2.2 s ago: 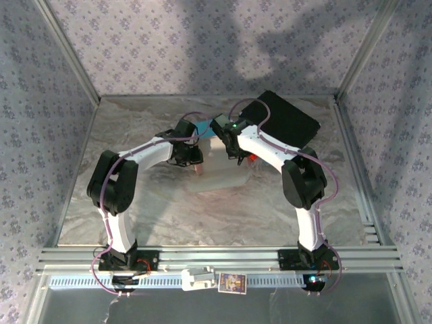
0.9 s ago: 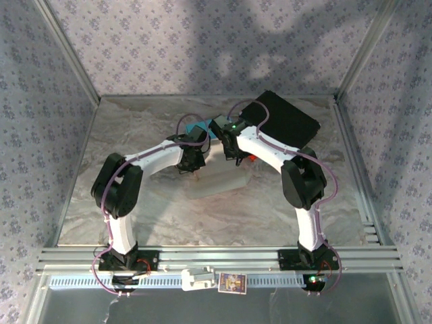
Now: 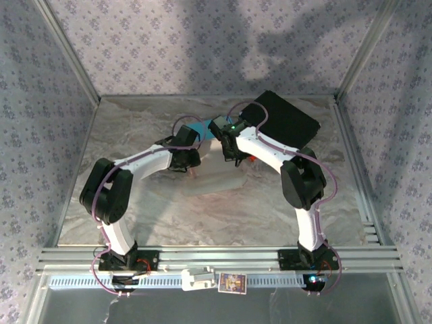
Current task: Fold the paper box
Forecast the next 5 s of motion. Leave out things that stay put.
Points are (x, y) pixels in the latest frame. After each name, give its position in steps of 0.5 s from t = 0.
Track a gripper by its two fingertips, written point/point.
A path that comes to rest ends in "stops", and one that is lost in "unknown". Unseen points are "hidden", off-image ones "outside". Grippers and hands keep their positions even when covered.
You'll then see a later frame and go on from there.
pink paper box: (215, 167) (215, 168) (214, 169) (214, 168) (218, 170) (225, 180) (228, 185) (229, 187) (230, 185) stops
robot's left gripper: (188, 163)/(196, 161) (188, 162)/(191, 161) (190, 162)/(190, 162) (185, 167)/(193, 165) (184, 159)/(193, 157) (167, 161)/(176, 158) (159, 178)/(167, 175) (168, 189)/(174, 186) (174, 186)/(180, 183) (180, 185)/(186, 182) (176, 170)/(181, 167)
robot's right gripper: (240, 154)/(241, 154) (240, 155)/(241, 154) (240, 155)/(241, 155) (240, 156)/(241, 156) (247, 168)/(248, 168) (250, 201)/(251, 202) (246, 211)/(246, 212) (242, 212)/(242, 213) (239, 205)/(243, 213) (241, 152)/(251, 166) (205, 159)/(219, 158)

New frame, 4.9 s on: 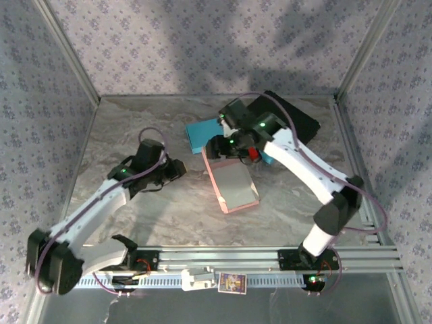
pink paper box: (231, 184) (231, 184) (228, 185) (223, 185) (221, 182) (223, 178) (223, 178) (223, 178) (223, 178) (223, 176) (222, 173)
robot's left gripper: (179, 173)/(185, 170) (165, 178)/(170, 176) (161, 183)/(166, 180) (158, 188)/(163, 186) (160, 191)/(165, 189) (165, 193)/(171, 191) (178, 176)/(188, 174) (184, 167)/(194, 166) (190, 164)/(198, 165) (191, 164)/(197, 164) (193, 162)/(193, 162)
robot's right gripper: (211, 155)/(226, 154) (203, 164)/(213, 163) (207, 160)/(207, 160) (221, 150)/(221, 151) (231, 149)/(231, 149) (233, 141)/(235, 150) (260, 126)/(272, 129) (250, 154)/(260, 148) (248, 156)/(255, 151) (247, 150)/(249, 149) (246, 151)/(246, 151)

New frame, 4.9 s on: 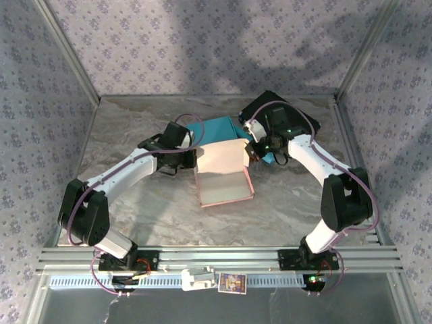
pink paper box: (223, 173) (220, 168) (218, 159) (217, 156) (220, 161) (223, 165) stops
robot's left gripper: (193, 162)/(194, 162) (190, 154)/(191, 154) (190, 146)/(190, 145) (191, 151)/(191, 151) (193, 159)/(194, 159) (197, 164)/(197, 164) (197, 165)/(197, 165) (197, 165)/(197, 165) (197, 165)/(197, 165) (196, 166)/(197, 166) (186, 173)/(196, 171)
robot's right gripper: (246, 151)/(246, 150) (242, 145)/(243, 145) (239, 139)/(239, 139) (239, 147)/(239, 147) (241, 153)/(244, 153) (242, 162)/(254, 166) (241, 148)/(245, 162) (230, 145)/(232, 158) (227, 145)/(229, 153) (227, 151)/(227, 152) (230, 160)/(230, 160)

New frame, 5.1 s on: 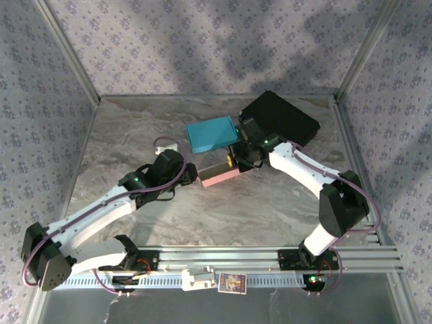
pink paper box: (223, 169) (222, 173) (220, 176) (222, 178) (224, 180) (223, 180) (221, 180) (220, 180) (220, 180) (219, 181) (215, 181)
robot's left gripper: (183, 173)/(193, 170) (182, 179)/(192, 175) (192, 189)/(201, 184) (199, 188)/(204, 184) (198, 186)/(201, 185) (196, 183)/(199, 182) (195, 182)/(199, 181) (193, 182)/(199, 181) (194, 182)/(197, 181) (194, 182)/(195, 182) (190, 182)/(191, 182)
robot's right gripper: (230, 161)/(230, 162) (234, 178)/(234, 178) (234, 179)/(235, 180) (236, 183)/(237, 185) (243, 166)/(256, 174) (242, 174)/(254, 175) (239, 174)/(245, 174) (240, 175)/(243, 175) (241, 175)/(243, 175) (242, 172)/(251, 174) (238, 173)/(247, 176)

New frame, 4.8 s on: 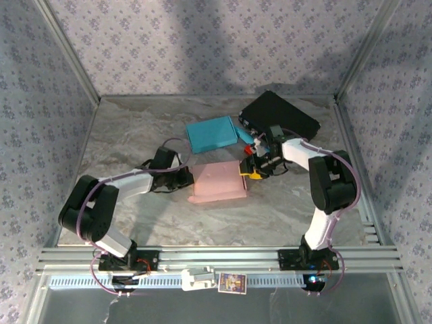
pink paper box: (218, 182) (211, 181) (211, 176) (212, 171) (215, 173) (221, 177) (226, 181) stops
robot's left gripper: (193, 182)/(193, 182) (186, 182)/(187, 182) (187, 179)/(187, 179) (187, 177)/(188, 175) (175, 156)/(181, 154) (206, 179)/(212, 191) (207, 187)/(211, 200) (210, 187)/(212, 195) (212, 186)/(214, 193) stops
robot's right gripper: (240, 174)/(249, 177) (236, 173)/(245, 176) (227, 168)/(237, 174) (224, 161)/(228, 167) (228, 162)/(232, 169) (240, 174)/(243, 182) (241, 179)/(245, 187) (242, 180)/(246, 189) (255, 162)/(262, 179) (253, 172)/(262, 184) (247, 172)/(255, 180)

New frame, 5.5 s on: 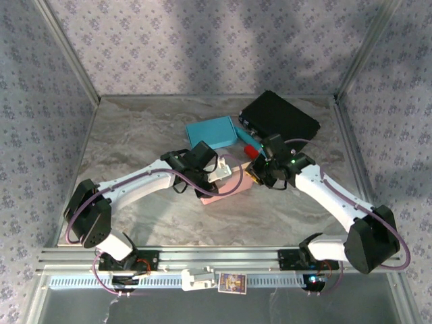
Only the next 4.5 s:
robot's left gripper: (211, 185)/(215, 192) (212, 186)/(214, 191) (210, 186)/(213, 193) (209, 186)/(212, 194) (209, 186)/(212, 193) (208, 186)/(210, 191) (208, 185)/(210, 191) (208, 185)/(210, 191) (206, 184)/(209, 190) (203, 180)/(208, 188)
robot's right gripper: (248, 172)/(252, 176) (256, 155)/(265, 158) (254, 163)/(266, 160) (253, 172)/(267, 169) (252, 165)/(261, 162) (250, 166)/(257, 163) (250, 165)/(253, 164) (250, 165)/(250, 165) stops

